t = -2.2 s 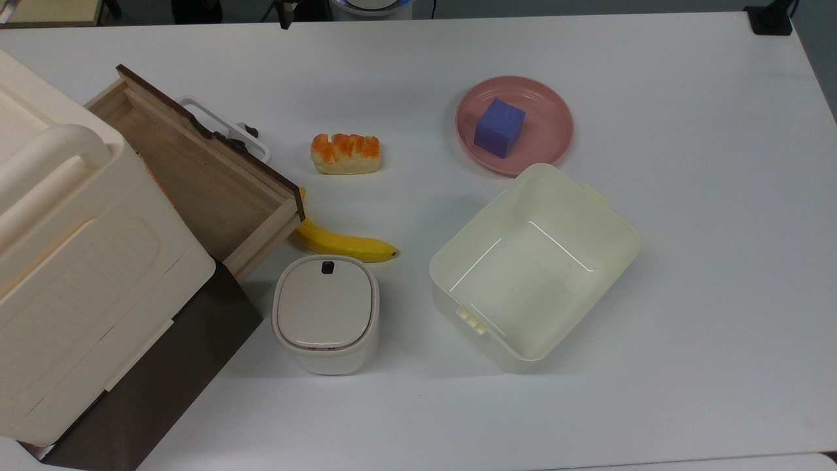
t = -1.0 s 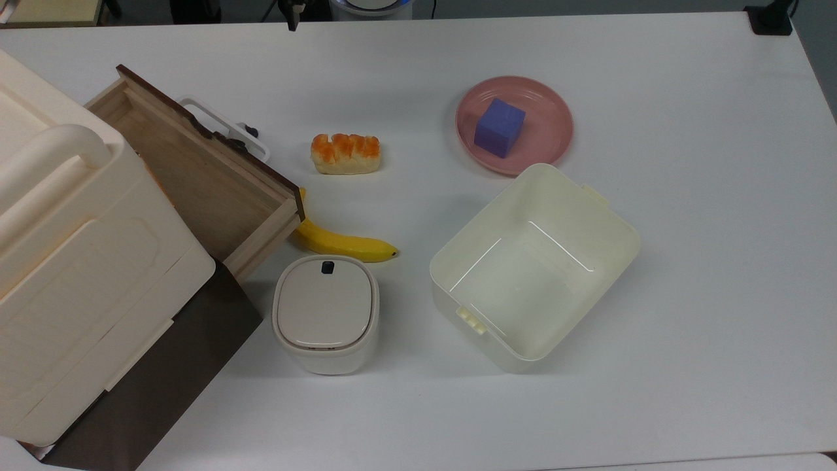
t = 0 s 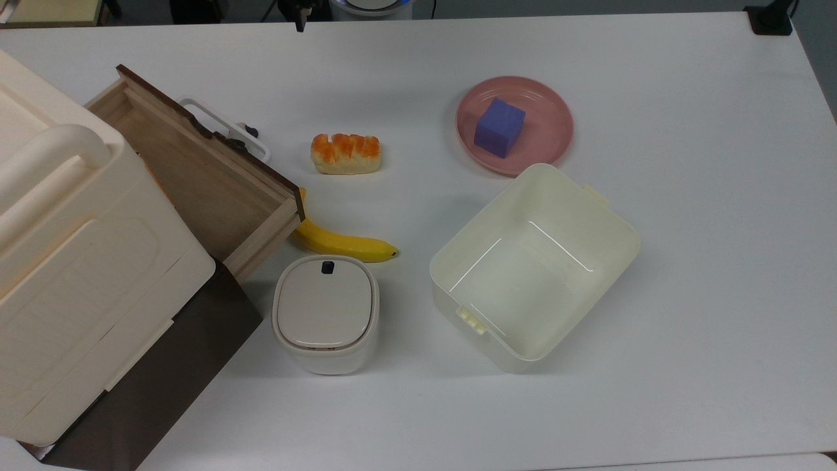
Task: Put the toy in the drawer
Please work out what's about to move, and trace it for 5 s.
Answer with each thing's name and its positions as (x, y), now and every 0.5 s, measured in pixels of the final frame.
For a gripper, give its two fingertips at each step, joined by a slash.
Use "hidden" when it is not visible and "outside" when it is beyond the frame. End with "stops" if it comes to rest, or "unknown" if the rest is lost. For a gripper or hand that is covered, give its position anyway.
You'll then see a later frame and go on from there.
panda toy: (238, 140) (238, 140) (238, 140) (238, 140) (237, 140) (233, 139) (224, 137) (220, 136) (222, 135) (251, 128) (304, 118)
gripper: (227, 9)/(297, 22) (236, 31)/(303, 46) (221, 70)/(281, 87) (221, 95)/(277, 112) (215, 112)/(269, 134) (200, 115)/(251, 138) (206, 121)/(238, 136) (212, 126)/(229, 134) (211, 126)/(228, 134) (239, 115)/(257, 123) (296, 103)/(315, 110)

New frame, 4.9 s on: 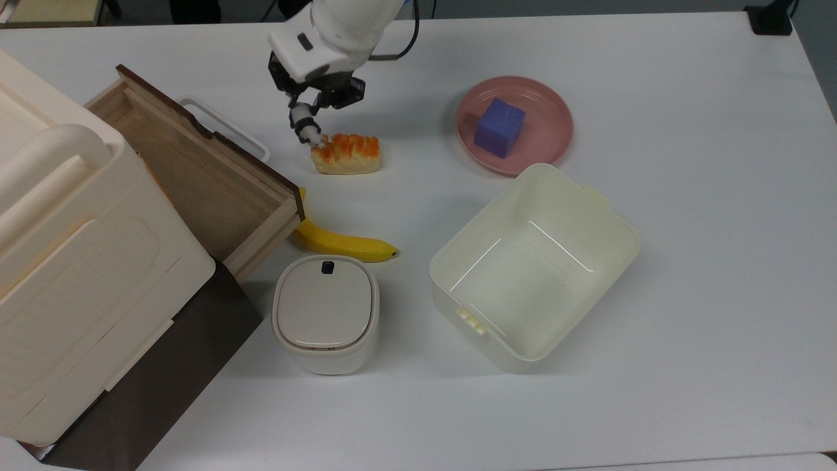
panda toy: (306, 126) (283, 79) (185, 66) (136, 109) (155, 153) (218, 195) (224, 191) stops
gripper: (293, 106)/(311, 113) (279, 63)/(300, 71) (173, 27)/(193, 35) (132, 83)/(151, 92) (126, 123)/(145, 133) (109, 112)/(164, 140) (119, 54)/(176, 83) outside/(241, 3) outside/(273, 15) (246, 16)/(318, 30) (236, 17)/(309, 28)

